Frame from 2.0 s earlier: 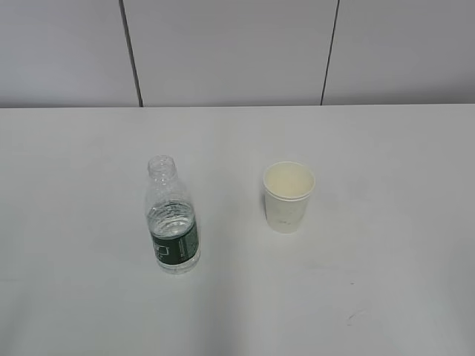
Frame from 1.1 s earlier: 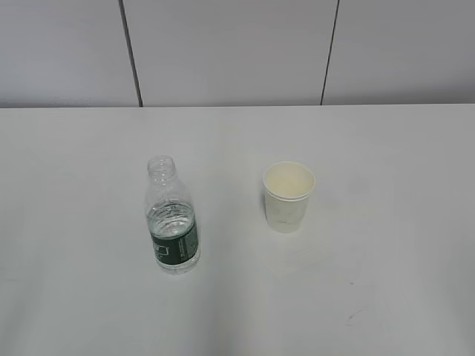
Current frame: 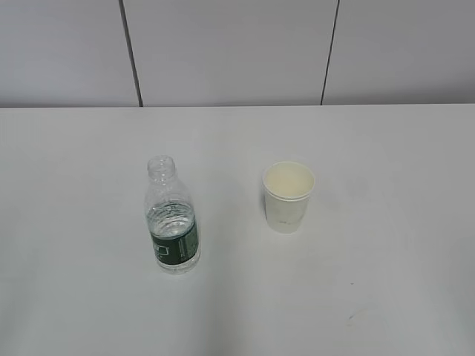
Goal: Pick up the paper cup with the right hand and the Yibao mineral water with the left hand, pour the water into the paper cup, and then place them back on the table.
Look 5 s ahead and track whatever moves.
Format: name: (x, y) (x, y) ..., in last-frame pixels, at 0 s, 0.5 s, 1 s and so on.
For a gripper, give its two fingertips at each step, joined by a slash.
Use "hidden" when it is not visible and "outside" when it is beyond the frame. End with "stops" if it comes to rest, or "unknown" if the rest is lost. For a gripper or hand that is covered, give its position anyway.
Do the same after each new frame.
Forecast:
robot's left gripper: outside outside outside outside outside outside outside/(13, 151) (16, 177)/(57, 190) (64, 232)/(96, 251) (86, 267)/(115, 293) (104, 243)/(138, 269)
robot's right gripper: outside outside outside outside outside (450, 185)/outside (411, 192)/(447, 177) (386, 216)/(417, 201) (362, 266)/(387, 245) (350, 270)/(383, 241) (331, 240)/(363, 213)

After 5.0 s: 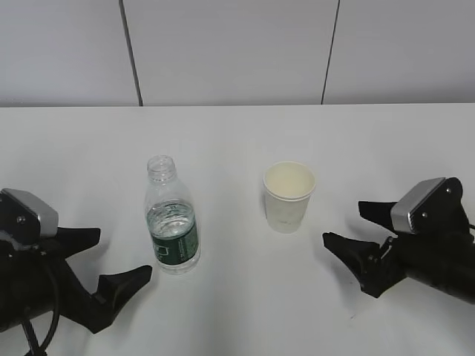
white paper cup: (288, 197) (288, 197) (288, 197) (287, 194) (287, 193) (287, 192) (286, 191) (286, 191) (285, 193) (278, 199) (268, 202)
robot's left gripper: (106, 242)/(139, 269) (128, 229)/(159, 255) (150, 220)/(179, 244) (163, 219)/(191, 243) (165, 216)/(192, 239) (165, 217)/(192, 239) (166, 218)/(191, 238) (167, 218)/(190, 238) (170, 221)/(187, 235) stops
robot's right gripper: (330, 238)/(361, 210) (321, 234)/(350, 210) (288, 234)/(315, 209) (282, 221)/(310, 199) (275, 208)/(302, 187) (274, 213)/(299, 193) (274, 211)/(297, 192) (274, 211)/(297, 192) (273, 212)/(296, 193) (270, 217)/(290, 198) (261, 218)/(279, 198)

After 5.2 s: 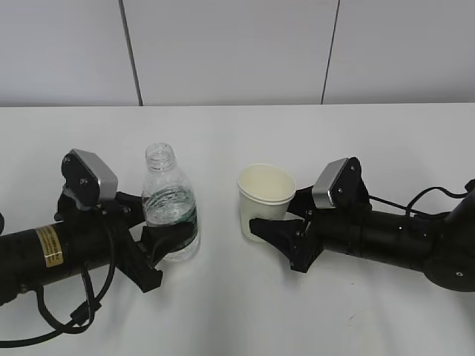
clear water bottle with green label: (170, 204) (173, 179) (176, 154) (179, 138) (181, 135) (183, 128) (185, 123) (186, 124) (186, 123) stops
white paper cup: (265, 202) (257, 212) (249, 221) (240, 227) (231, 229) (225, 231) (225, 234) (226, 240) (226, 249) (226, 253) (225, 249)
robot's left gripper: (172, 211)/(187, 228) (168, 171)/(183, 190) (175, 137)/(188, 159) (179, 134)/(188, 160) (180, 118)/(186, 146) (181, 107)/(185, 135) (183, 97)/(186, 125) (184, 98)/(185, 125) (185, 95)/(186, 122) (185, 95)/(186, 121) (186, 90)/(187, 116)
robot's right gripper: (256, 223)/(272, 201) (250, 237)/(264, 213) (246, 249)/(257, 222) (232, 253)/(239, 225) (228, 257)/(233, 228) (226, 257)/(230, 227) (226, 258)/(230, 227) (228, 268)/(230, 236) (231, 279)/(229, 245) stops

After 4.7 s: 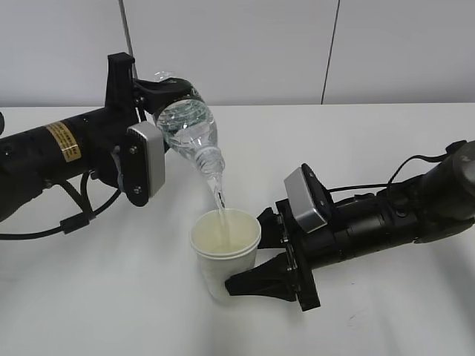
clear water bottle with green label: (186, 121) (187, 119) (187, 117) (187, 116) (187, 116) (186, 118) (185, 117) (175, 142) (167, 162) (176, 184) (185, 200)
white paper cup: (226, 254) (225, 247) (225, 240) (225, 233) (225, 226) (224, 218) (223, 215) (225, 223) (253, 213) (269, 204) (287, 197)
robot's left gripper: (185, 94)/(186, 121) (186, 89)/(187, 116) (186, 89)/(187, 116) (186, 88)/(187, 115) (185, 88)/(187, 115) (185, 88)/(187, 115) (184, 112)/(195, 139) (177, 146)/(194, 162) (169, 172)/(186, 187) (186, 209)/(200, 225) (187, 206)/(201, 224)
robot's right gripper: (232, 283)/(229, 248) (230, 279)/(229, 244) (227, 265)/(228, 233) (225, 256)/(229, 225) (224, 249)/(229, 220) (224, 241)/(228, 210) (224, 239)/(228, 208) (226, 250)/(228, 217) (254, 238)/(257, 211) (263, 208)/(274, 183) (278, 218)/(294, 196)

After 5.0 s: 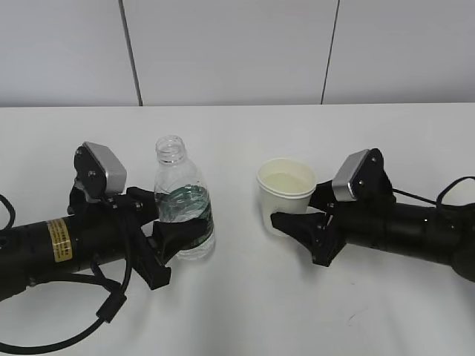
white paper cup: (286, 197) (300, 206) stops
robot's left gripper: (187, 206)/(201, 224) (191, 209)/(205, 225) (193, 204)/(207, 221) (191, 202)/(205, 218) (191, 202)/(206, 219) (190, 198)/(209, 220) (177, 214)/(196, 237) (120, 203)/(144, 219) (62, 191)/(91, 198) (15, 169)/(50, 170) outside/(22, 160)
robot's right gripper: (276, 218)/(292, 196) (291, 225)/(309, 204) (291, 225)/(309, 205) (291, 223)/(311, 204) (287, 228)/(311, 205) (288, 235)/(313, 211) (304, 256)/(332, 233) (344, 237)/(378, 227) (378, 192)/(414, 191) (398, 168)/(437, 167) (454, 163)/outside

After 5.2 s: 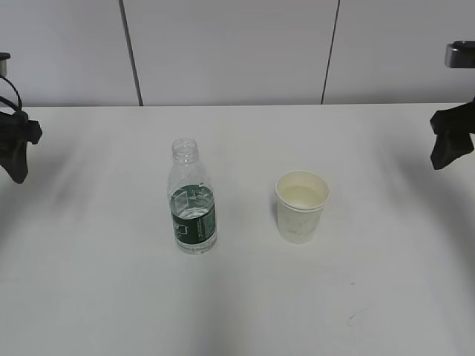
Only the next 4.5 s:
robot's left gripper: outside/(16, 170) outside/(27, 178) outside outside outside stops
robot's right gripper: (443, 162)/outside (445, 162)/outside outside outside outside stops

